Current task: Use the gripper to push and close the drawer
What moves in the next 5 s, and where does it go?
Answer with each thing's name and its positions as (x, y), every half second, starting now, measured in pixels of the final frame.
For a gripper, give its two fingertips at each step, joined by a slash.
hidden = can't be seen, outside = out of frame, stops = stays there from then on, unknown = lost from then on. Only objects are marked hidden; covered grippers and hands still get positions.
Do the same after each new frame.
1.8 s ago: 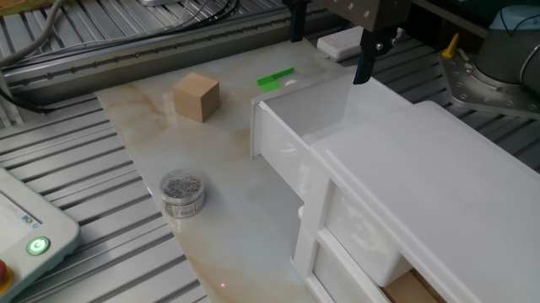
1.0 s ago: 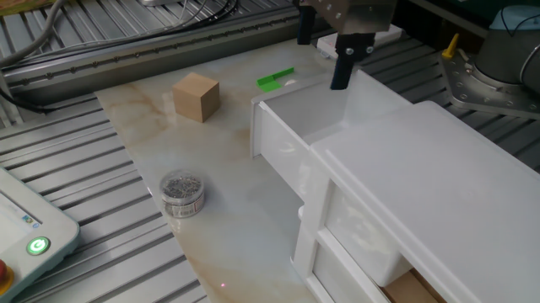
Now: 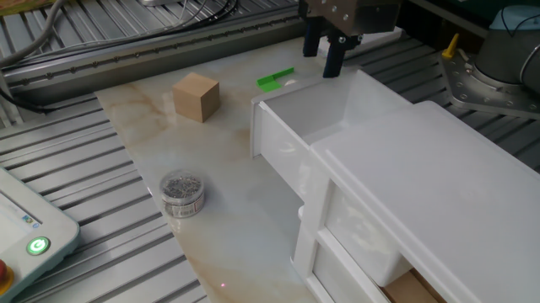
gripper: (319, 62)/(316, 60) (317, 60)/(314, 58) (313, 55)/(310, 52) (305, 44)/(302, 41) (301, 39)/(297, 36) (287, 46)/(282, 45) (282, 46)/(276, 45) (292, 45)/(286, 45) (291, 46)/(285, 46) (288, 44)/(283, 44) (289, 40)/(284, 40)

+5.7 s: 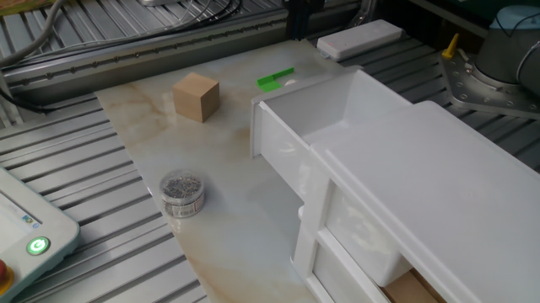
white plastic drawer: (354, 162) (354, 162) (354, 162) (354, 162) (354, 162) (354, 162) (354, 162) (356, 163) (361, 166) (367, 171) (373, 176)
gripper: (292, 35)/(287, 35) (304, 43)/(299, 43) (304, 52)/(299, 53) (303, 63)/(298, 64) (299, 72)/(294, 72) (301, 75)/(296, 76) (306, 79)/(301, 80) (311, 83)/(306, 83) (316, 85)/(311, 86) (321, 88)/(316, 88) (327, 92)/(322, 93)

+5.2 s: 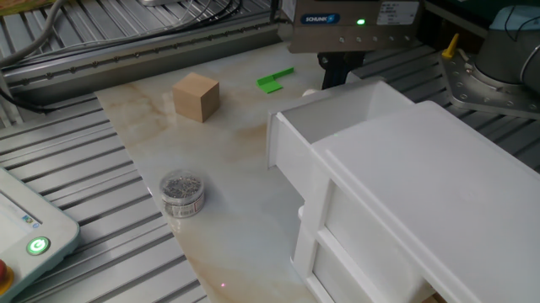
white plastic drawer: (375, 178) (382, 183) (390, 189) (399, 196) (410, 206) (416, 210) (422, 213) (428, 216) stops
gripper: (330, 93)/(325, 93) (338, 93)/(332, 93) (344, 98)/(339, 99) (352, 107)/(346, 107) (361, 116)/(356, 116) (374, 123)/(369, 123) (381, 129)/(375, 129) (369, 119)/(363, 119) (342, 88)/(336, 88) (310, 62)/(304, 60) (297, 49)/(291, 47)

